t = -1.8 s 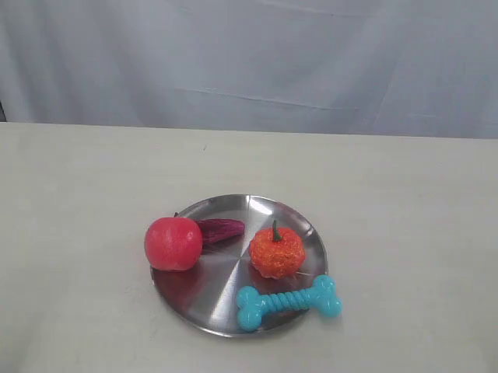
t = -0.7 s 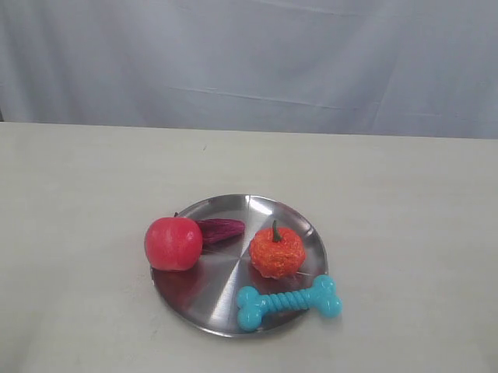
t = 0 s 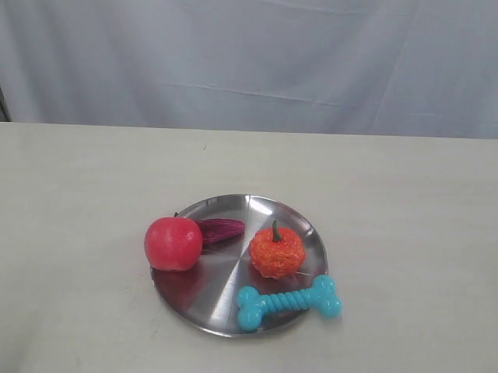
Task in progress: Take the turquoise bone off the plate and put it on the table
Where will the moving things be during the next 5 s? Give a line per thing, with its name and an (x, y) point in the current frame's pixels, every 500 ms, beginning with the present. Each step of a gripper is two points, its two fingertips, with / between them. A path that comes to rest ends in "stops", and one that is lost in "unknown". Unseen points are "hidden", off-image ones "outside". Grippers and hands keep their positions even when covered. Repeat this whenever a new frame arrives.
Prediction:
turquoise toy bone: (289, 301) (289, 301) (289, 301) (289, 301) (289, 301) (289, 301) (289, 301) (289, 301) (289, 301) (289, 301) (289, 278)
robot's right gripper: outside outside (490, 218)/(490, 218) (318, 239)/(318, 239) (284, 276)/(284, 276) (283, 306)/(283, 266) (281, 317)/(280, 278) (282, 322)/(281, 283) (279, 323)/(279, 286) (278, 321)/(278, 287) (273, 311)/(274, 287)

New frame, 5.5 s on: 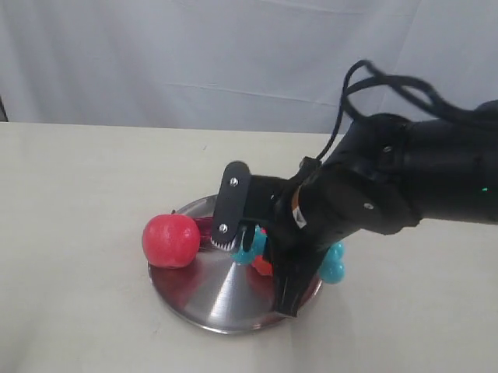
turquoise toy bone: (289, 254) (381, 211) (399, 206) (396, 224) (380, 251) (372, 262) (370, 264) (369, 267) (368, 271) (366, 273) (363, 276)
robot's right gripper: (275, 261)/(280, 237) (363, 206)/(387, 196) (397, 199)/(423, 194) (375, 218)/(399, 214) (367, 242)/(389, 240) (360, 257)/(381, 255) (360, 257)/(380, 255) (358, 258)/(379, 256) (357, 262)/(378, 261) (354, 267)/(375, 265) (343, 264)/(383, 261)

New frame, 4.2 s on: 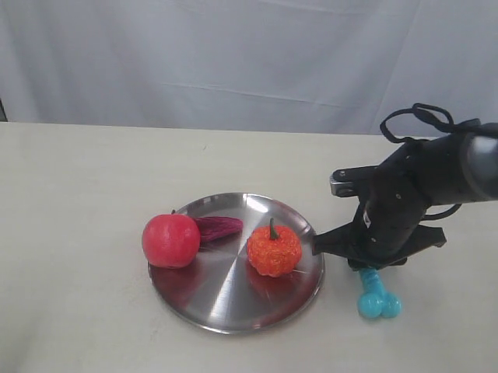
robot's right gripper: (356, 265)/(377, 264) (354, 266)/(375, 265) (341, 252)/(385, 249) (395, 215)/(439, 213) (478, 182)/(478, 182) outside outside outside outside outside outside

